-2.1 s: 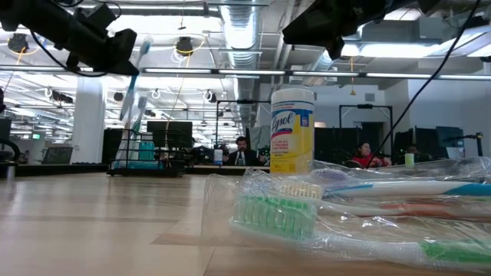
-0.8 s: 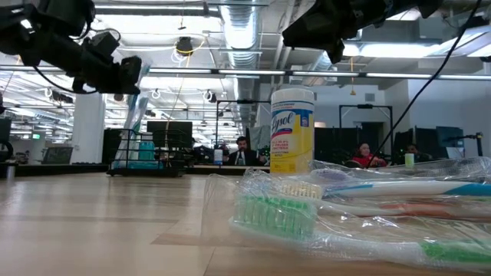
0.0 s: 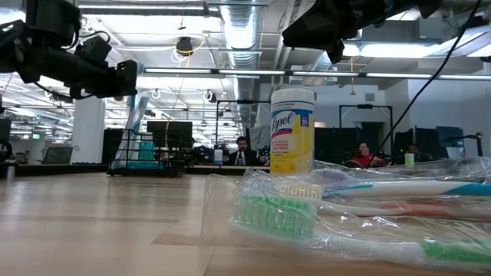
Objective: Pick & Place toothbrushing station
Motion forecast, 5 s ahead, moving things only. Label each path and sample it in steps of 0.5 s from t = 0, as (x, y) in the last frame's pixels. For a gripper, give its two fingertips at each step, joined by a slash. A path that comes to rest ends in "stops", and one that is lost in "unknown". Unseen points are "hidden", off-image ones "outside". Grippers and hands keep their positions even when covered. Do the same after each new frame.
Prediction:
blue wrapped toothbrush: (134, 101) (132, 107) (131, 119) (130, 122) (129, 125) (128, 128) stops
robot's left gripper: (134, 92)/(135, 92) (132, 101)/(133, 101) (131, 112)/(133, 112) (129, 118)/(132, 118) (128, 118)/(133, 117) (128, 116)/(136, 116) (125, 103)/(134, 103) (132, 85)/(139, 84) (151, 77)/(153, 72) (157, 77)/(156, 70) (157, 75)/(157, 68)
robot's right gripper: (283, 37)/(283, 43) (283, 37)/(283, 43) (283, 37)/(283, 43) (283, 37)/(283, 43) (283, 37)/(283, 43) (283, 37)/(283, 43) (283, 37)/(283, 43) (283, 37)/(283, 43) (290, 44)/(290, 50) (336, 60)/(333, 67) (355, 139)/(349, 143)

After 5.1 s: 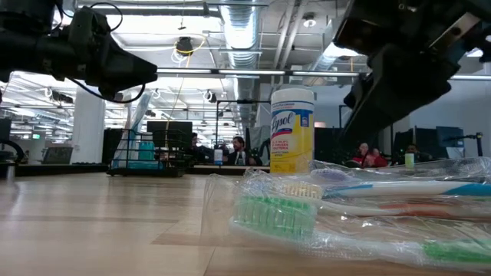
purple wrapped toothbrush: (402, 177) (402, 178) (402, 179) (401, 175) (353, 120) (282, 76) (242, 41) (234, 32) stops
robot's left gripper: (157, 77)/(157, 69) (158, 81)/(157, 74) (158, 80)/(157, 74) (158, 80)/(157, 73) (158, 80)/(157, 73) (158, 69)/(156, 60) (159, 44)/(155, 33) (196, 25)/(194, 16) (212, 12)/(211, 1) (215, 1)/outside outside
robot's right gripper: (347, 143)/(342, 147) (349, 180)/(344, 181) (354, 190)/(349, 191) (350, 186)/(349, 186) (294, 95)/(294, 95) (240, 49)/(240, 49) (215, 2)/(215, 2) outside stops

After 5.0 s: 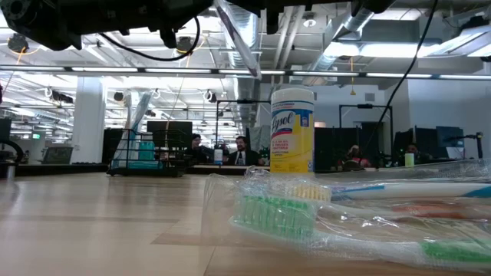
purple wrapped toothbrush: (234, 30) (234, 36) (231, 41) (218, 47) (181, 63) (158, 70) (144, 68) (131, 69) (130, 88) (129, 105) (127, 115)
robot's left gripper: outside (215, 1)/(214, 1) (215, 6)/(215, 5) (200, 9)/(200, 9) (176, 44)/(176, 43) (153, 48)/(153, 48) (136, 49)/(136, 49) (131, 46)/(131, 46) (131, 67)/(131, 67) (133, 84)/(133, 84) (131, 97)/(131, 97)
robot's right gripper: outside outside outside outside/(223, 2) (227, 5)/(230, 15) (229, 14)/(232, 22) (230, 19)/(233, 26) (230, 18)/(233, 26) (230, 18)/(233, 26) (230, 18)/(233, 26) (232, 22)/(234, 30)

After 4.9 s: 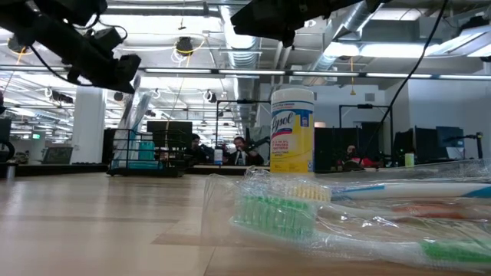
purple wrapped toothbrush: (127, 113) (127, 126) stops
robot's left gripper: (133, 92)/(133, 92) (129, 110)/(129, 110) (126, 114)/(126, 114) (127, 113)/(127, 113) (132, 110)/(132, 110) (126, 114)/(130, 115) (115, 115)/(122, 116) (126, 115)/(130, 110) (143, 74)/(139, 63) (150, 58)/(145, 46) (163, 61)/(158, 49)
robot's right gripper: (232, 22)/(234, 30) (232, 22)/(234, 30) (233, 29)/(235, 37) (233, 29)/(235, 37) (233, 30)/(235, 37) (236, 37)/(238, 44) (238, 42)/(240, 48) (244, 52)/(246, 59) (274, 73)/(273, 81) (316, 88)/(310, 96) (353, 119)/(343, 126)

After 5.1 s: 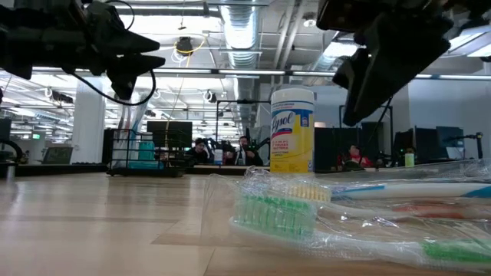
orange wrapped toothbrush: (393, 184) (393, 184) (393, 184) (388, 181) (342, 147) (275, 78) (237, 39) (219, 24) (214, 19) (216, 25) (215, 30)
robot's left gripper: (164, 60)/(159, 48) (169, 61)/(163, 48) (173, 65)/(168, 52) (173, 64)/(168, 51) (174, 58)/(168, 45) (175, 51)/(169, 37) (174, 30)/(167, 17) (185, 10)/outside (199, 2)/outside outside outside
robot's right gripper: (359, 122)/(348, 129) (379, 192)/(367, 190) (380, 202)/(373, 200) (374, 200)/(373, 200) (328, 154)/(328, 154) (261, 75)/(261, 75) (218, 30)/(218, 30) (202, 6)/(202, 6) (201, 5)/(201, 5) (202, 10)/(202, 11) (200, 14)/(200, 14)

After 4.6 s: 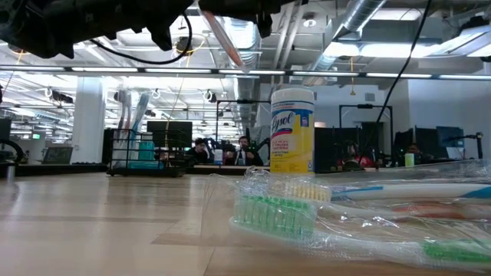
orange wrapped toothbrush: (217, 27) (214, 31) (201, 32) (186, 33) (167, 54) (160, 79) (150, 86) (139, 88) (134, 88) (130, 94) (127, 107)
robot's left gripper: outside outside outside (181, 0)/outside (165, 28)/(165, 28) (162, 56)/(162, 56) (154, 65)/(154, 65) (144, 70)/(144, 69) (138, 70)/(139, 70) (135, 72)/(135, 72) (133, 90)/(133, 90)
robot's right gripper: (202, 9)/(202, 10) (200, 14)/(200, 16) (200, 18)/(203, 23) (204, 31)/(208, 39) (205, 30)/(209, 39) (205, 31)/(209, 40) (208, 37)/(212, 45) (210, 42)/(214, 49) stops

